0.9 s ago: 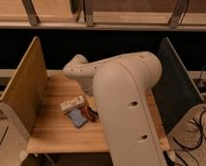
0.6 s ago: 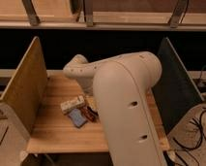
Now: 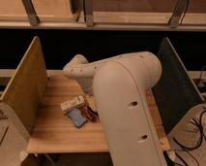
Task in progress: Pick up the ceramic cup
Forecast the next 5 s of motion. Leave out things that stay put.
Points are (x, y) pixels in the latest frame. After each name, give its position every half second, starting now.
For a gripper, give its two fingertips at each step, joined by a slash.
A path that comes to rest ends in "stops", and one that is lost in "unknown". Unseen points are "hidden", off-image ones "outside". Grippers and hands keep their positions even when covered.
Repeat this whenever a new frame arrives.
robot's right gripper: (96, 111)/(102, 93) (96, 111)/(102, 93) (96, 111)/(102, 93) (94, 106)/(100, 88) (94, 96)/(103, 76) (96, 97)/(108, 76) (101, 106)/(113, 87) (106, 116)/(119, 97) (108, 121)/(121, 101) (105, 121)/(116, 103) (108, 121)/(120, 105)

